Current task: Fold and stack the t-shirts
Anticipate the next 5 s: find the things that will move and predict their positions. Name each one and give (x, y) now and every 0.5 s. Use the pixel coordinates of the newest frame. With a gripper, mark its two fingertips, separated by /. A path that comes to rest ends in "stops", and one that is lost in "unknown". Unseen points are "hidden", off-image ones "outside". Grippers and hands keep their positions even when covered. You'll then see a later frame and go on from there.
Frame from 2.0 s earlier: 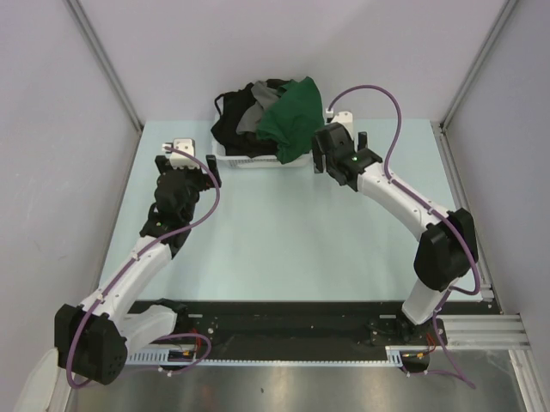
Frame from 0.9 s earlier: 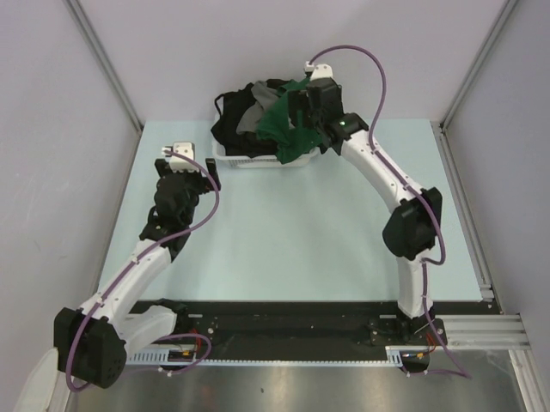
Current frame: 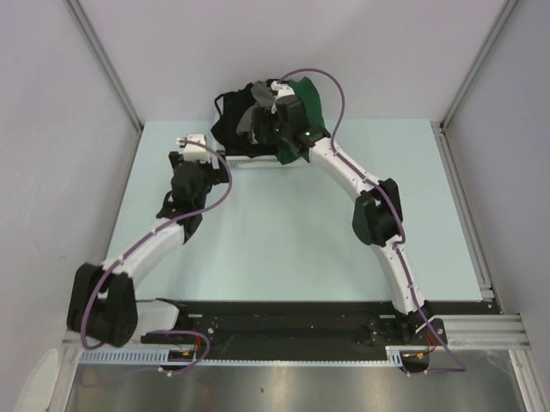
green t-shirt: (293, 118) (293, 118) (293, 118) (289, 120) (286, 120) (286, 117) (325, 142) (334, 200) (338, 212) stops
robot's left gripper: (193, 161)/(223, 160) (210, 123)/(238, 119) (211, 131)/(239, 128) (204, 147)/(233, 145) (202, 151)/(231, 148) (203, 161)/(232, 160) (205, 161)/(235, 161) (204, 157)/(234, 159) (202, 158)/(232, 159) (208, 162)/(237, 162) (217, 132)/(243, 128)
robot's right gripper: (249, 135)/(274, 133) (267, 130)/(295, 124) (280, 150)/(305, 146) (279, 151)/(281, 150) (280, 148)/(281, 147) (290, 93)/(291, 92) (327, 107)/(328, 107) (345, 181)/(346, 181) (335, 205)/(359, 204) (326, 168)/(356, 168) (326, 158)/(358, 156)

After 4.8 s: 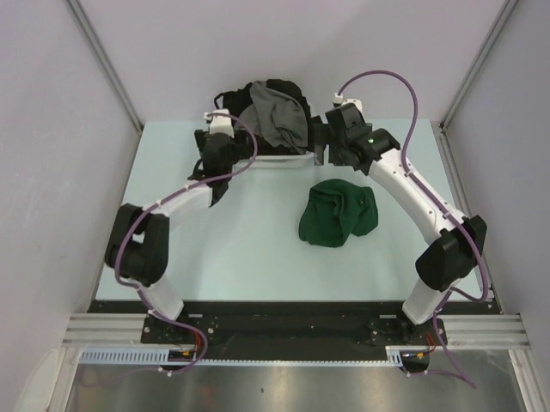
white laundry basket of black and grey clothes: (265, 129) (265, 129) (265, 129) (265, 129) (265, 131) (265, 134) (258, 162) (254, 175) (257, 170) (243, 151) (174, 142)
robot's left gripper: (213, 143)/(241, 140) (205, 139)/(230, 132) (196, 148)/(219, 139) (203, 148)/(221, 141) (217, 145)/(218, 145) (216, 155)/(218, 154) (202, 175)/(205, 175) (190, 189)/(193, 189) (192, 190)/(195, 190) (184, 179)/(186, 178) (139, 185)/(141, 184)
robot's right gripper: (323, 158)/(354, 157) (330, 157)/(361, 156) (330, 141)/(364, 141) (329, 138)/(362, 138) (329, 124)/(363, 125) (324, 130)/(357, 131) (301, 163)/(329, 164) (290, 175)/(318, 175) (299, 172)/(328, 172) (303, 166)/(332, 166) (307, 163)/(336, 164)

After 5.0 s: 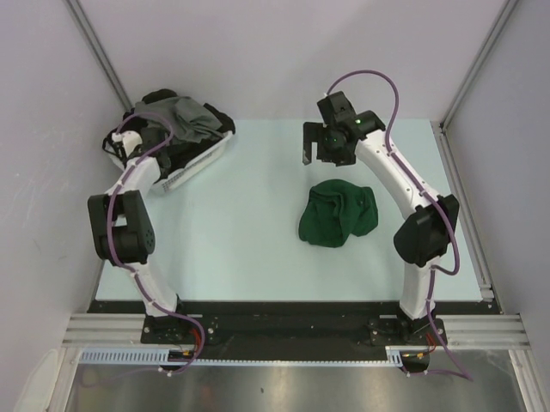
robot's left gripper: (139, 185)/(141, 184) (141, 188)/(144, 187) (139, 189)/(148, 184) (135, 191)/(156, 185) (136, 156)/(163, 149) (134, 177)/(162, 164) (143, 202)/(169, 193) (141, 192)/(164, 184) (140, 191)/(159, 184) (148, 186)/(150, 185) (156, 186)/(160, 185)
robot's right gripper: (307, 163)/(336, 164) (299, 158)/(328, 159) (301, 161)/(330, 162) (294, 161)/(323, 160) (261, 171)/(288, 168) (228, 167)/(253, 164) (224, 186)/(248, 182) (264, 163)/(291, 160) (272, 174)/(298, 169) (271, 172)/(298, 168) (268, 162)/(295, 159)

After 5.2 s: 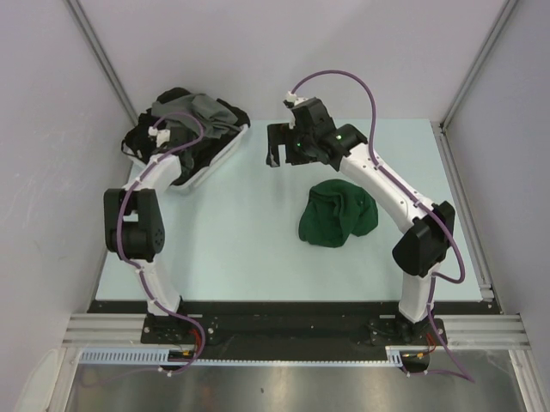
white laundry basket of black and grey clothes: (186, 139) (211, 140) (215, 136) (210, 134) (193, 132) (184, 131) (176, 135) stops
robot's left gripper: (164, 185)/(169, 183) (178, 179)/(184, 179) (165, 169)/(171, 168) (156, 166)/(161, 165) (137, 163)/(142, 161) (129, 165)/(134, 163) (122, 172)/(127, 169) (120, 175)/(132, 168) (119, 167)/(132, 158) (131, 175)/(146, 167) (141, 202)/(147, 200)
robot's right gripper: (268, 162)/(296, 158) (270, 164)/(298, 161) (273, 168)/(301, 165) (279, 172)/(307, 166) (280, 177)/(308, 170) (278, 179)/(305, 171) (276, 179)/(303, 171) (276, 183)/(304, 175) (276, 187)/(304, 180) (270, 186)/(298, 178) (268, 178)/(296, 171)

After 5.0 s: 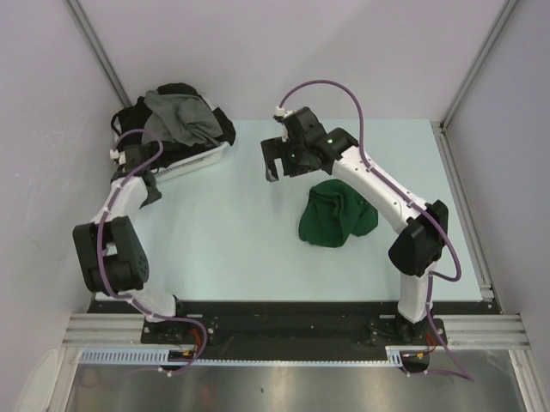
white laundry basket of black and grey clothes: (175, 135) (173, 133) (170, 130) (168, 129) stops
robot's left gripper: (140, 207)/(149, 202) (145, 194)/(145, 194) (140, 188)/(140, 188) (137, 175)/(137, 175) (134, 174)/(134, 174) (133, 172)/(133, 172) (137, 166)/(147, 162) (151, 155)/(164, 150) (164, 157)/(178, 150) (181, 154)/(196, 148) (181, 152)/(197, 147)
robot's right gripper: (268, 178)/(295, 171) (273, 175)/(301, 168) (280, 175)/(308, 168) (281, 177)/(310, 170) (282, 180)/(310, 173) (283, 182)/(311, 174) (285, 174)/(313, 167) (300, 183)/(328, 177) (317, 220)/(346, 213) (323, 228)/(349, 219) (310, 215)/(334, 204)

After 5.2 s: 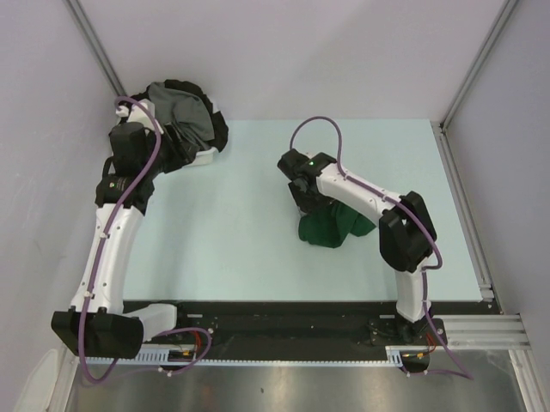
green t-shirt: (336, 215) (335, 215) (333, 212) (314, 189) (279, 176) (336, 206) (350, 212) stops
robot's left gripper: (181, 152)/(197, 147) (182, 153)/(198, 147) (182, 154)/(199, 148) (189, 157)/(206, 152) (196, 159)/(213, 156) (199, 160)/(216, 157) (204, 161)/(222, 159) (210, 162)/(227, 161) (212, 162)/(230, 162) (213, 159)/(232, 159) (206, 155)/(226, 156)
robot's right gripper: (314, 212)/(337, 203) (335, 216)/(349, 210) (343, 206)/(343, 206) (296, 153)/(296, 153) (291, 124)/(291, 124) (390, 195)/(390, 195) (394, 200)/(421, 197) (350, 191)/(380, 187) (357, 237)/(386, 234) (335, 229)/(360, 232) (340, 232)/(340, 232)

